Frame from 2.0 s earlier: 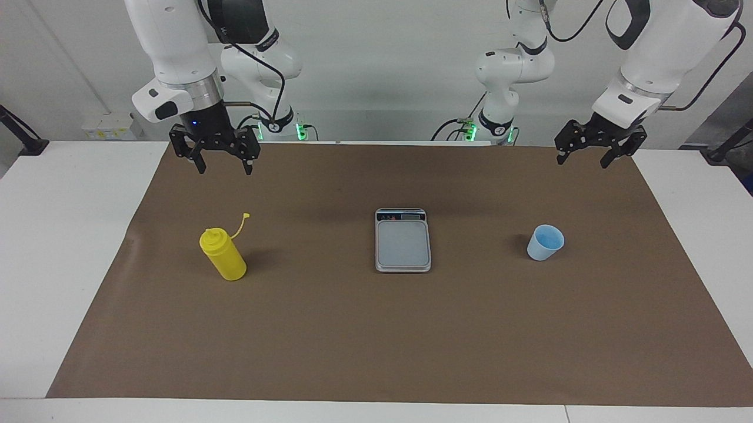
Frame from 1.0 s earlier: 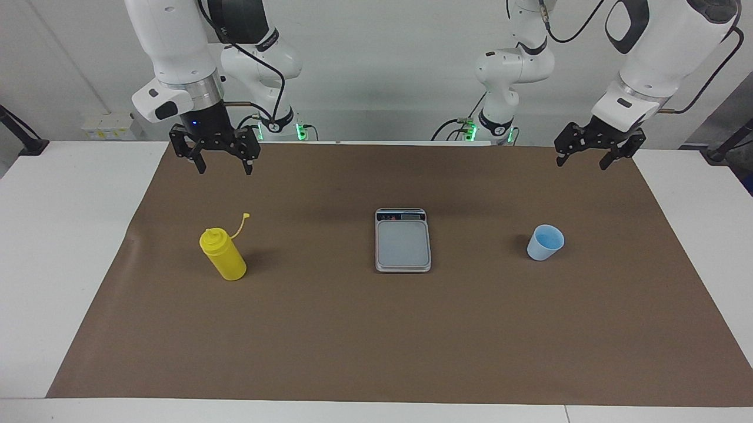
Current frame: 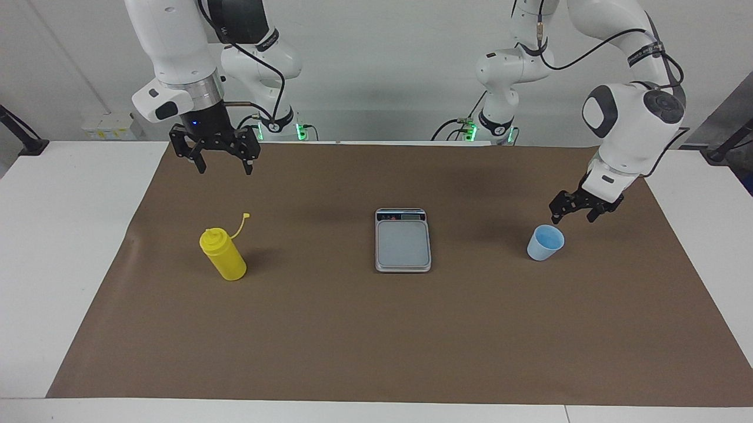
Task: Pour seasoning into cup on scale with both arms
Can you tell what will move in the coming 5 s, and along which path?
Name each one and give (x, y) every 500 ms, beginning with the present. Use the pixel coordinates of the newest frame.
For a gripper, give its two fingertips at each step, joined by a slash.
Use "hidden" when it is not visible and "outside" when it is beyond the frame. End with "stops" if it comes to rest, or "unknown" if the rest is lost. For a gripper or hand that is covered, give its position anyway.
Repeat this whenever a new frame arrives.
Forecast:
blue plastic cup: (545, 242) (545, 242) (545, 242) (547, 241) (552, 237) (545, 226) (512, 220) (432, 216) (408, 222) (404, 234) (404, 239)
robot's left gripper: (559, 220)/(592, 218) (553, 232)/(584, 228) (547, 242)/(576, 237) (547, 245)/(565, 242) (562, 242)/(563, 242) (555, 226)/(556, 226) (481, 219)/(483, 219) (431, 217)/(432, 216) (416, 232)/(417, 232) (415, 238)/(416, 238) (415, 239)/(416, 239)

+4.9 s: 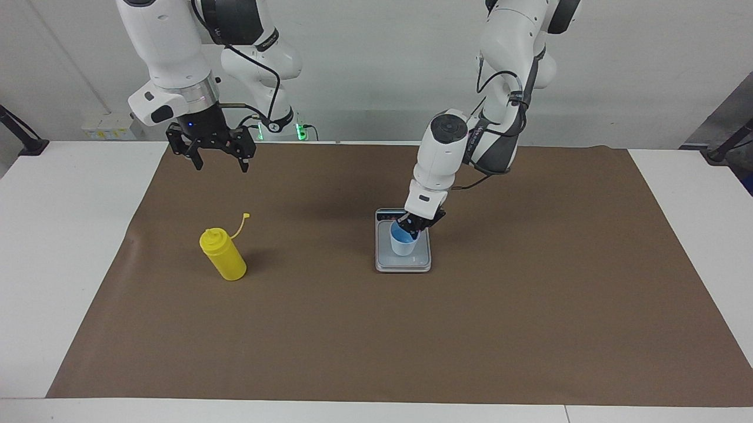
robot's left gripper: (414, 239)/(415, 239) (411, 242)/(425, 238) (445, 229)/(479, 224) (494, 204)/(533, 204) (533, 186)/(573, 188) (557, 173)/(599, 174) (551, 170)/(591, 171) (559, 161)/(600, 163) stops
robot's right gripper: (202, 167)/(244, 169) (199, 167)/(240, 169) (196, 167)/(239, 168) (167, 163)/(207, 170) (151, 196)/(184, 211) (136, 245)/(163, 264) (163, 254)/(182, 276) (195, 249)/(208, 273) (213, 244)/(220, 272) (222, 240)/(227, 268) (231, 238)/(234, 265)

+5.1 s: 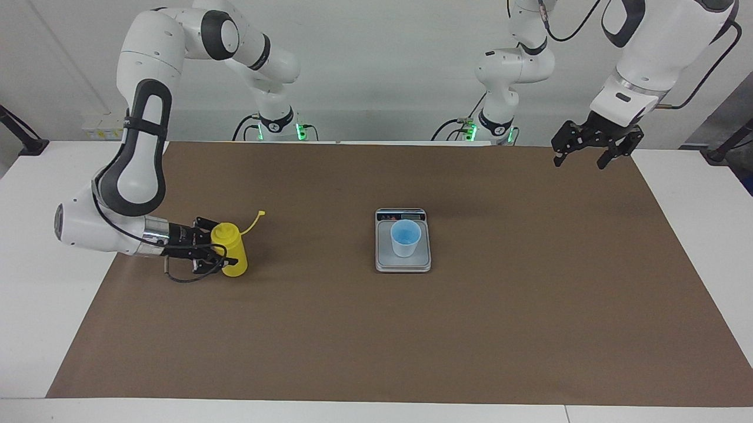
yellow squeeze bottle: (229, 249) (228, 249) (253, 251) (292, 264) (326, 272) (346, 279) (363, 293) (376, 296) (383, 292) (386, 289) (389, 287)
robot's right gripper: (233, 240)/(235, 262) (232, 241)/(234, 261) (260, 244)/(259, 263) (302, 259)/(299, 278) (339, 270)/(337, 288) (352, 273)/(354, 288) (362, 290)/(368, 301) (375, 296)/(385, 301) (381, 292)/(394, 292) (381, 289)/(398, 286) (386, 288)/(404, 285)

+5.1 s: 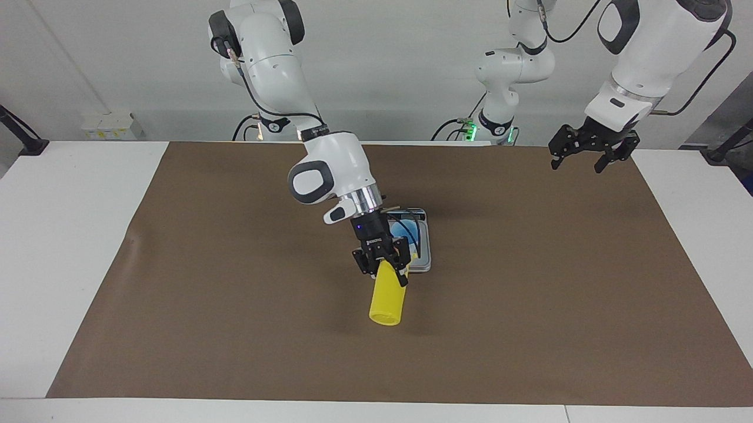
yellow squeeze bottle: (389, 287) (387, 290) (362, 296) (351, 293) (346, 286) (345, 283) (334, 275) (324, 262) (310, 236) (290, 207) (250, 211)
robot's right gripper: (385, 288)/(404, 286) (383, 291)/(400, 290) (363, 297)/(377, 297) (354, 294)/(367, 296) (340, 288)/(352, 292) (345, 282)/(357, 286) (337, 281)/(343, 288) (327, 264)/(328, 273) (317, 224)/(314, 237) (300, 200)/(293, 217) (258, 207)/(252, 225)

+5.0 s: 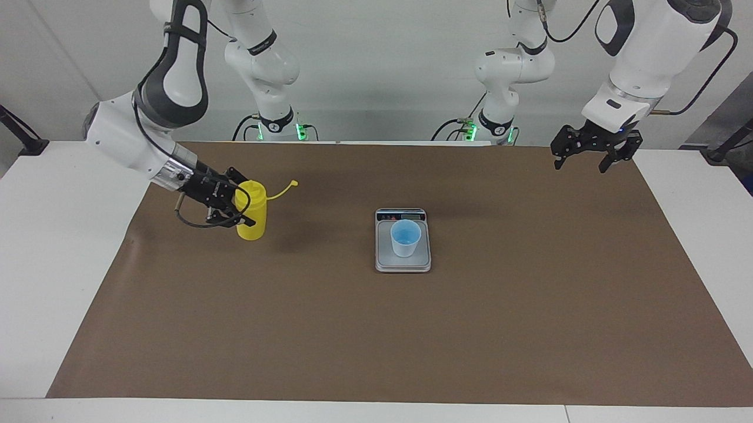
yellow squeeze bottle: (251, 210) (242, 223) (244, 223) (244, 223) (240, 228) stops
robot's right gripper: (260, 205)/(255, 223) (248, 218)/(246, 235) (249, 217)/(248, 234) (249, 217)/(247, 234) (244, 218)/(242, 238) (222, 206)/(222, 232) (199, 194)/(211, 214) (197, 181)/(224, 189) (217, 166)/(254, 171) (230, 157)/(269, 160) (226, 162)/(265, 166)

